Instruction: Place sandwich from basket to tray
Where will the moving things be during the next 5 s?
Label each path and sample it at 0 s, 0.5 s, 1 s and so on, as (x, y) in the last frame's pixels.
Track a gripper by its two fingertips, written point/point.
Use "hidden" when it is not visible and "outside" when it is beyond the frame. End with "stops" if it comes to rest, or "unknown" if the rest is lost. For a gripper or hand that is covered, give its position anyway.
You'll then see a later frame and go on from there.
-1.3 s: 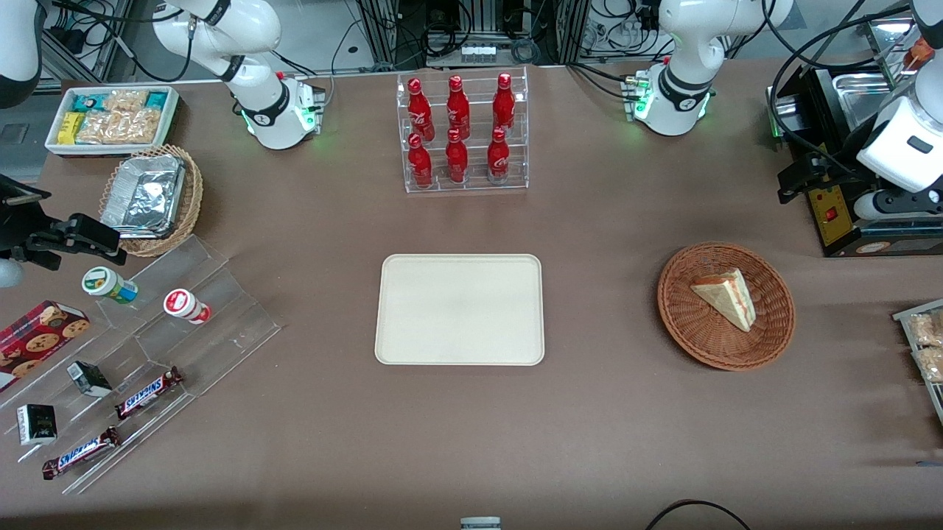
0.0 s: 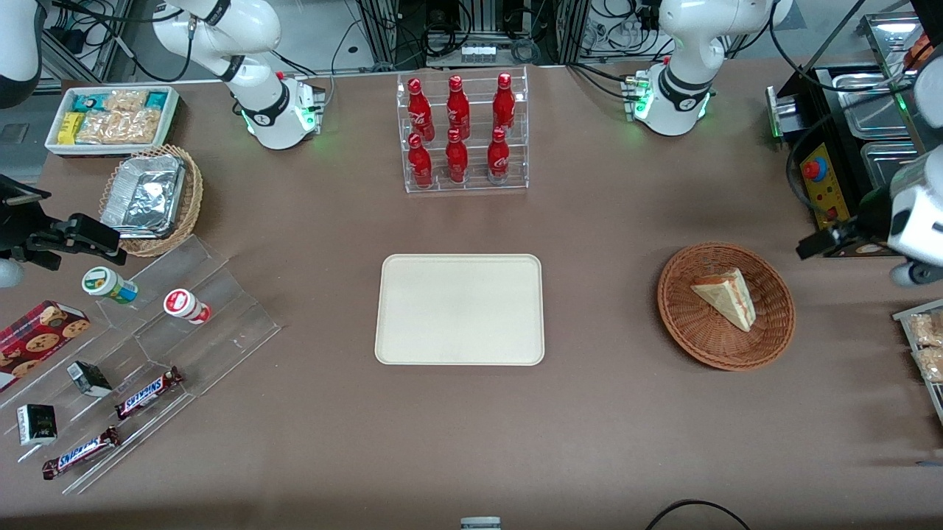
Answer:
triangular sandwich: (728, 297) (728, 297) (728, 297) (728, 297) (728, 297) (727, 295) (726, 291) (665, 300) hidden hidden (492, 306)
gripper: (803, 252)/(852, 234) (778, 279)/(816, 253) (752, 304)/(776, 273) (738, 305)/(760, 276) (725, 308)/(747, 279) (717, 304)/(730, 289) (729, 286)/(744, 273) (660, 303)/(676, 295) (558, 324)/(574, 320) (485, 299)/(499, 299) (488, 300)/(503, 300)

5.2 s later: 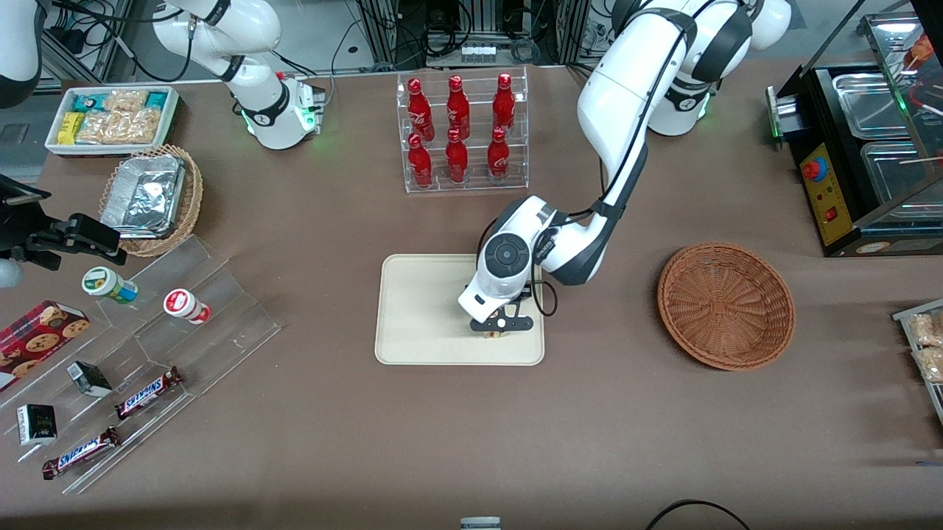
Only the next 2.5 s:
gripper: (488, 301)/(505, 301) (487, 310)/(528, 306) (581, 318)/(627, 302) (713, 281)/(762, 267) (792, 217)/(846, 206) (778, 207)/(838, 199)

